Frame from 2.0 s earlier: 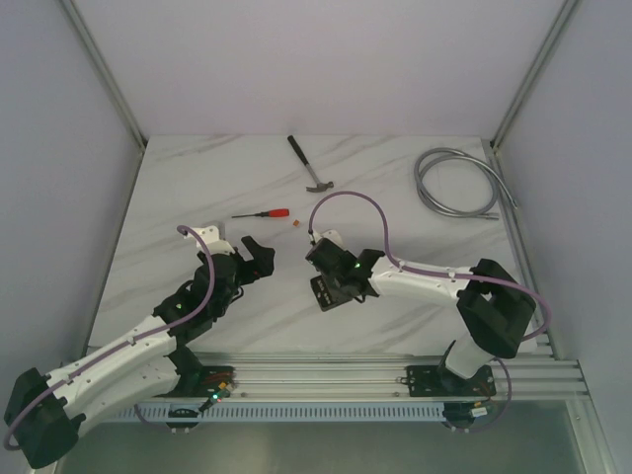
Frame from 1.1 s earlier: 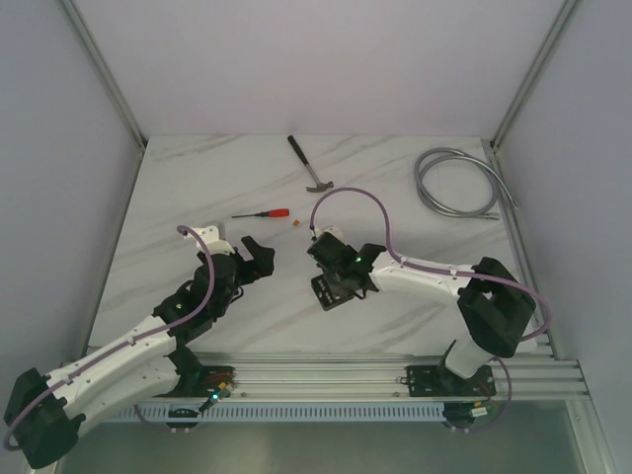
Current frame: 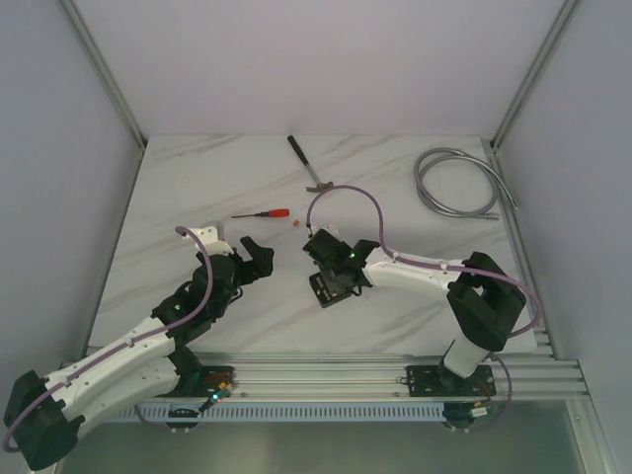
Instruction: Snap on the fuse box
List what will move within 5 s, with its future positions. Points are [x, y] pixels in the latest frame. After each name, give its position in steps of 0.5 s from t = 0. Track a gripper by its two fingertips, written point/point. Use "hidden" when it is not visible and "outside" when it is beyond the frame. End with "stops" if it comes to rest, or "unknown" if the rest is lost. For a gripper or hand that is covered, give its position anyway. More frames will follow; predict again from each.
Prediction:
small orange fuse: [296, 223] hidden hidden hidden hidden hidden hidden [331, 244] hidden hidden hidden
robot's left gripper: [242, 257]/[270, 249] [238, 257]/[268, 249] [223, 261]/[251, 249] [232, 270]/[260, 260] [238, 267]/[266, 259] [252, 267]/[278, 260] [279, 257]/[302, 256] [316, 237]/[328, 241] [324, 239]/[334, 243] [310, 251]/[315, 253] [286, 271]/[296, 272]
robot's right gripper: [338, 289]/[338, 289] [326, 275]/[337, 269] [303, 244]/[316, 234] [291, 223]/[302, 214] [292, 222]/[298, 217] [322, 232]/[323, 231] [347, 248]/[360, 243] [367, 248]/[398, 246] [370, 249]/[402, 247] [368, 251]/[400, 249] [365, 253]/[396, 251]

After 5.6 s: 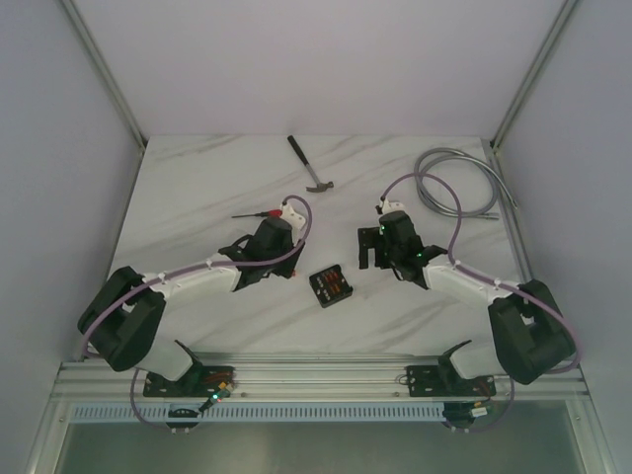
small orange fuse: [293, 274] hidden hidden hidden hidden hidden hidden hidden hidden hidden [297, 259]
robot's left gripper: [281, 257]/[295, 265] [282, 268]/[292, 278] [290, 261]/[298, 268] [284, 266]/[298, 273] [288, 266]/[296, 270] [291, 266]/[296, 269] [283, 254]/[300, 259] [243, 258]/[273, 253] [231, 260]/[260, 249] [232, 260]/[261, 250] [241, 261]/[269, 252]
robot's right gripper: [361, 257]/[392, 253] [359, 256]/[390, 252] [359, 256]/[389, 252] [359, 257]/[389, 253] [358, 258]/[388, 254] [354, 260]/[384, 255] [332, 259]/[359, 252] [293, 265]/[316, 254] [290, 269]/[300, 263] [308, 258]/[313, 256] [310, 263]/[320, 256]

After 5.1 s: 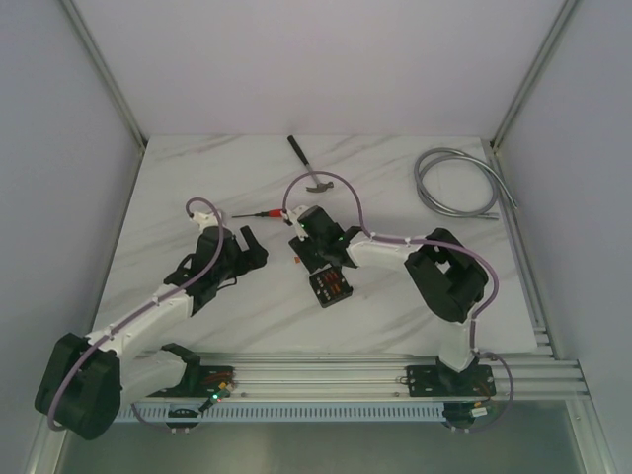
small orange fuse: [297, 259] hidden hidden hidden hidden hidden hidden hidden hidden hidden [321, 270]
robot's left gripper: [238, 262]/[265, 251] [233, 264]/[260, 252] [239, 268]/[266, 258] [240, 267]/[267, 257] [240, 267]/[266, 257] [240, 267]/[267, 258] [241, 268]/[268, 258] [253, 261]/[278, 255] [269, 255]/[290, 252] [290, 250]/[306, 249] [261, 253]/[285, 248]
robot's right gripper: [306, 264]/[317, 255] [296, 260]/[304, 251] [304, 253]/[308, 249] [310, 248]/[317, 242] [301, 247]/[307, 240] [301, 248]/[307, 242] [302, 248]/[307, 243] [312, 250]/[316, 247] [311, 236]/[316, 234] [304, 234]/[311, 233] [306, 259]/[328, 249]

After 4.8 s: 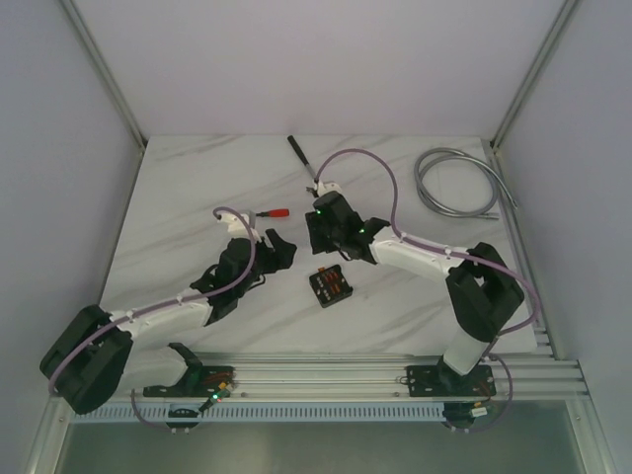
black fuse box: [331, 285] [331, 285] [350, 303] stops
robot's left gripper: [273, 249]/[295, 245] [245, 262]/[270, 254] [244, 265]/[270, 256] [243, 266]/[270, 257] [240, 267]/[267, 257] [239, 267]/[266, 257] [239, 267]/[266, 257] [250, 263]/[276, 256] [283, 263]/[302, 263] [305, 260]/[314, 262] [309, 258]/[312, 258]
robot's right gripper: [312, 243]/[328, 239] [304, 278]/[327, 262] [328, 295]/[348, 282] [323, 263]/[340, 252] [314, 266]/[330, 258] [316, 271]/[328, 265] [317, 271]/[324, 267] [316, 267]/[322, 265] [311, 251]/[317, 250] [310, 253]/[316, 254] [307, 254]/[312, 254]

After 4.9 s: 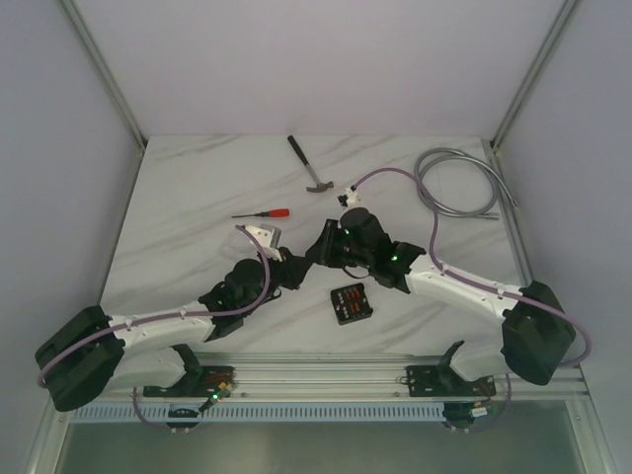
black fuse box: [351, 303] [351, 303] [351, 303] [351, 303] [351, 303] [351, 303] [351, 303] [351, 303] [351, 303] [344, 299] [335, 292]
robot's left gripper: [309, 258]/[312, 259] [311, 259]/[311, 259] [314, 260]/[314, 260] [328, 284]/[328, 284] [334, 294]/[334, 294] [333, 289]/[334, 297] [317, 267]/[332, 277] [325, 281]/[333, 286] [329, 286]/[336, 290] [323, 284]/[330, 288] [307, 274]/[314, 277]
robot's right gripper: [307, 254]/[313, 254] [308, 255]/[312, 256] [321, 257]/[331, 254] [331, 279]/[336, 268] [330, 291]/[331, 285] [331, 288]/[331, 288] [353, 280]/[353, 280] [363, 280]/[363, 280] [362, 283]/[362, 283] [358, 291]/[358, 291] [351, 295]/[351, 295]

